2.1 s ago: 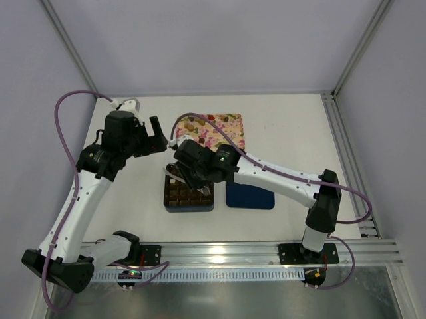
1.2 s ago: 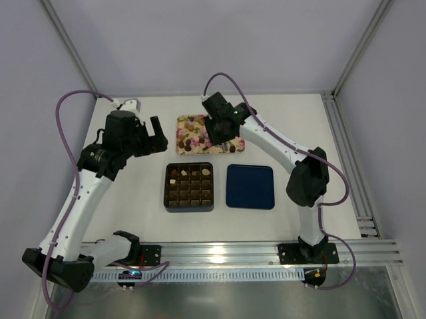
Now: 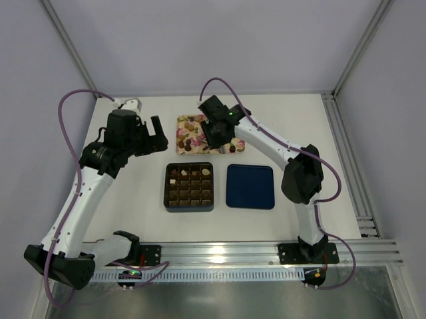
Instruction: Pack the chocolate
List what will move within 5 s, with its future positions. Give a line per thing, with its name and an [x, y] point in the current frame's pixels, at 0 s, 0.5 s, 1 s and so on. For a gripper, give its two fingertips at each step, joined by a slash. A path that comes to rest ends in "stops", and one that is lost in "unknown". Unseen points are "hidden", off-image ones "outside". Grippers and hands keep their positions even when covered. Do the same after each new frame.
metal tongs: [212, 144] [212, 144] [214, 142] [214, 139] [214, 139] [212, 154] [204, 177] [203, 182] [202, 177] [202, 158] [203, 141]
brown chocolate piece: [202, 140] [202, 140] [203, 138] [203, 134] [201, 132] [194, 145] [184, 169] [184, 175] [184, 182] stops
robot's right gripper: [211, 148]/[218, 146] [212, 149]/[218, 146] [213, 146]/[218, 145] [214, 143]/[219, 141] [215, 141]/[220, 139] [214, 155]/[219, 153] [207, 184]/[211, 181] [204, 186]/[209, 183] [203, 188]/[209, 184] [208, 156]/[215, 153] [201, 147]/[207, 144]

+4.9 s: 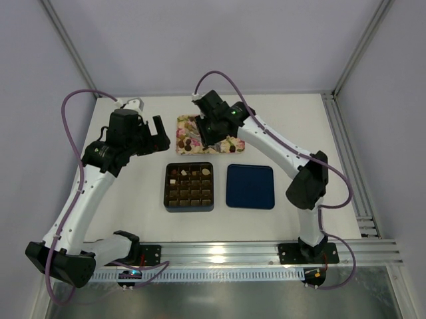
metal tongs: [204, 140] [202, 143] [202, 144] [202, 144] [203, 141] [208, 133] [214, 139] [216, 143] [216, 140] [222, 142] [217, 168]
brown oval chocolate: [188, 142] [188, 142] [189, 141] [190, 139] [192, 135] [193, 123] [202, 129] [208, 134] [207, 132] [209, 130] [196, 156]
robot's right gripper: [204, 144]/[210, 141] [201, 150]/[207, 147] [200, 150]/[207, 148] [201, 149]/[206, 147] [202, 146]/[207, 145] [210, 136]/[215, 135] [214, 143]/[219, 141] [215, 146]/[219, 145] [215, 145]/[219, 143] [221, 141]/[226, 140] [220, 172]/[225, 170]

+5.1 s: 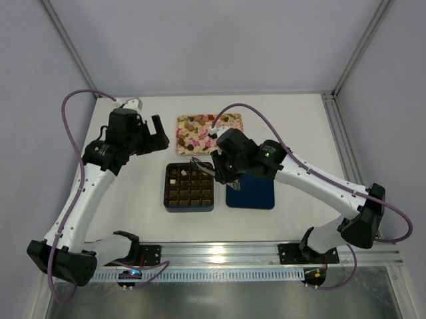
metal tongs: [215, 173] [215, 181] [215, 185] [215, 186] [214, 176] [219, 160] [234, 151] [243, 147] [244, 148] [244, 150] [242, 146]
brown oval chocolate: [193, 161] [194, 169] [195, 175] [195, 179] stops
robot's right gripper: [218, 177]/[222, 175] [215, 186]/[219, 184] [215, 189]/[219, 187] [215, 189]/[220, 186] [213, 185]/[220, 181] [224, 157]/[231, 155] [237, 148]/[244, 147] [244, 153]/[251, 151] [242, 153]/[249, 152] [243, 156]/[250, 154] [243, 156]/[249, 155]

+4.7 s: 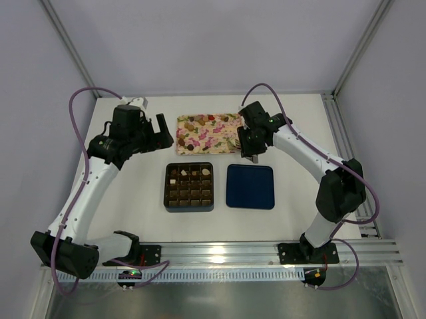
metal tongs: [245, 151] [239, 143] [234, 134] [241, 137] [245, 144] [248, 149] [246, 147] [243, 143] [239, 138] [235, 133] [235, 136]
dark round chocolate: [237, 146] [238, 146] [238, 145] [238, 145] [238, 145] [239, 143] [232, 137] [224, 131] stops
robot's right gripper: [243, 156]/[250, 155] [242, 154]/[248, 153] [233, 139]/[238, 138] [242, 143]/[249, 142] [245, 150]/[253, 149] [247, 153]/[255, 152] [246, 153]/[252, 152] [243, 147]/[248, 146] [233, 135]/[240, 133] [231, 137]/[239, 136] [232, 140]/[240, 139]

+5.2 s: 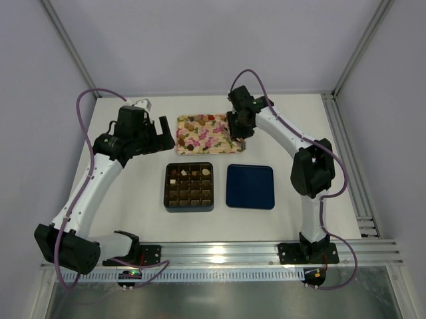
metal tongs: [235, 137] [235, 136] [236, 136] [236, 136] [236, 136] [237, 134] [236, 133] [236, 132] [234, 133] [230, 136] [226, 140]
dark round chocolate: [226, 129] [226, 129] [226, 129] [227, 129] [227, 129] [228, 127] [226, 126] [226, 125] [223, 126] [217, 129] [211, 133]
robot's right gripper: [233, 141]/[240, 139] [233, 140]/[240, 139] [234, 140]/[240, 139] [234, 139]/[240, 139] [234, 139]/[240, 138] [235, 137]/[240, 136] [235, 136]/[240, 135] [235, 134]/[240, 134] [235, 137]/[241, 136] [230, 139]/[236, 138] [225, 144]/[230, 142]

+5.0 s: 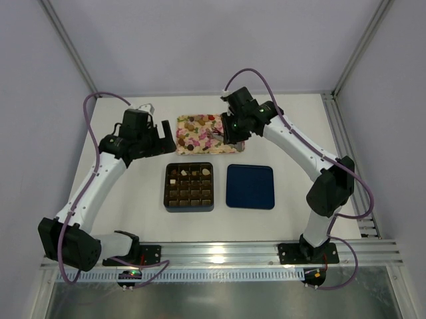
metal tongs: [226, 140] [221, 149] [221, 170] [225, 180] [226, 183] [226, 183] [226, 182] [240, 165] [263, 139] [284, 134] [296, 137]
dark round chocolate: [211, 133] [202, 141] [200, 163] [206, 174] [207, 177] [207, 179] stops
robot's left gripper: [153, 152]/[176, 147] [154, 153]/[177, 149] [154, 155]/[176, 150] [154, 155]/[176, 150] [154, 156]/[176, 151] [154, 156]/[176, 151] [154, 156]/[176, 151] [154, 156]/[176, 151] [153, 156]/[175, 151] [153, 160]/[175, 155] [154, 163]/[176, 158]
robot's right gripper: [225, 143]/[231, 142] [222, 152]/[227, 151] [222, 172]/[227, 170] [225, 185]/[231, 183] [226, 187]/[232, 185] [225, 187]/[231, 184] [226, 185]/[232, 183] [234, 170]/[241, 168] [262, 143]/[269, 144] [283, 137]/[290, 139] [294, 142]/[302, 144]

